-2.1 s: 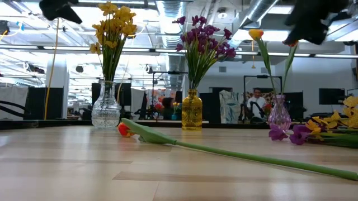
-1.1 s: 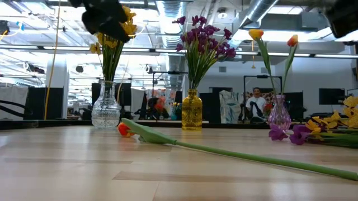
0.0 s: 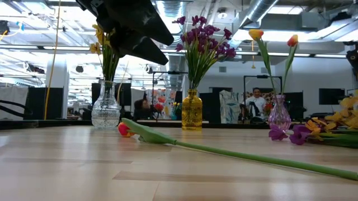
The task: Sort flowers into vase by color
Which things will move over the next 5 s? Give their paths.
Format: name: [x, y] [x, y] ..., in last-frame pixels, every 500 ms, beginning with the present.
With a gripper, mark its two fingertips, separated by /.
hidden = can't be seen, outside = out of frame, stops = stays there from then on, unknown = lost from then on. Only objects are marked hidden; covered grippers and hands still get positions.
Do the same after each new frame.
yellow flower bunch: [340, 119] [339, 114] [338, 101] [329, 62] [309, 43] [286, 31] [262, 18] [238, 23] [216, 28] [213, 28] [212, 28]
robot's left gripper: [165, 61]/[169, 43] [166, 60]/[170, 42] [168, 53]/[173, 33] [162, 8]/outside outside outside outside outside outside outside outside
robot's right gripper: outside outside outside outside [329, 2]/[328, 5] outside outside outside outside outside outside

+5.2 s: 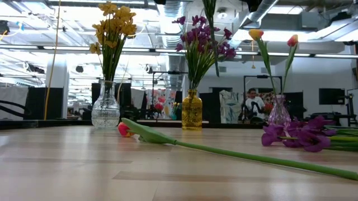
yellow flower bunch: [211, 28] hidden hidden [76, 20] [76, 22] [76, 24] [79, 29] [82, 31] [84, 32] [90, 35] [95, 38]
robot's left gripper: outside outside outside outside outside [80, 1]/[81, 1] [79, 19]/[79, 19] [80, 20]/[81, 20] [81, 20]/[81, 20] [86, 24]/[86, 24] [93, 28]/[93, 28]
robot's right gripper: outside outside outside outside/[212, 1] outside/[212, 3] outside/[212, 3] outside/[212, 3] outside/[211, 6] stops

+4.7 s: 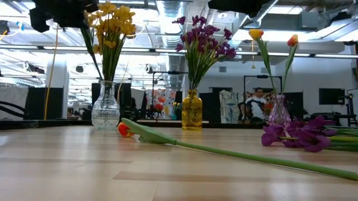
yellow flower bunch: [93, 36] [96, 39] [99, 41] [100, 44] [101, 46] [103, 47] stops
robot's left gripper: [89, 26]/[89, 26] [96, 29]/[97, 29] [98, 35]/[100, 35] [99, 41]/[101, 41] [96, 42]/[104, 41] [100, 40]/[109, 39] [100, 39]/[109, 39] [97, 42]/[105, 40] [93, 36]/[99, 32] [95, 36]/[101, 33] [100, 38]/[100, 38]

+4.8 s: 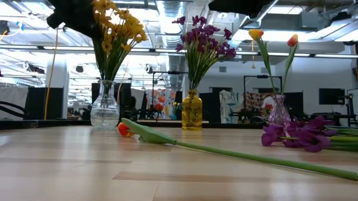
yellow flower bunch: [105, 47] [105, 47] [105, 52] [107, 56] [107, 57] [105, 58] stops
robot's left gripper: [99, 39]/[102, 38] [100, 39]/[100, 39] [98, 46]/[98, 46] [99, 52]/[100, 52] [94, 56]/[98, 55] [89, 48]/[92, 44] [78, 30]/[79, 23] [91, 24]/[91, 16] [112, 27]/[112, 20] [116, 37]/[117, 31] [125, 26]/[127, 17]
robot's right gripper: outside/[211, 8] outside/[211, 8] outside/[211, 8] outside/[211, 8] outside/[211, 8] outside/[211, 8] outside/[214, 3] outside/[245, 3] [339, 10]/[318, 41] outside outside

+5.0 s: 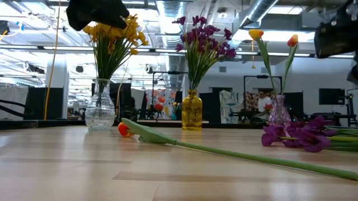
purple flower bunch: [309, 135] [306, 127] [302, 118] [292, 102] [255, 55] [228, 28] [220, 30] [216, 30] [208, 31] stops
robot's left gripper: [125, 26]/[127, 17] [126, 24]/[128, 15] [126, 24]/[128, 15] [126, 25]/[128, 15] [127, 24]/[129, 16] [131, 29]/[134, 21] [140, 32]/[143, 24] outside outside outside outside
robot's right gripper: outside outside outside [333, 106]/[333, 107] [249, 35]/[249, 36] [218, 2]/[219, 2] outside outside outside outside outside

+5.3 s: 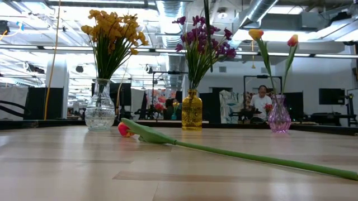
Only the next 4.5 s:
purple flower bunch: [208, 31] [208, 30] [201, 31] [198, 32] [198, 35] [199, 37] [199, 38] [198, 39] [197, 40] [194, 45]
robot's left gripper: outside outside outside outside [204, 14]/[205, 14] [205, 22]/[205, 22] [205, 24]/[205, 24] [204, 27]/[205, 27] [202, 32]/[203, 32] [198, 41]/[199, 41]
robot's right gripper: outside outside outside outside [221, 17]/[222, 22] [225, 25]/[225, 29] stops

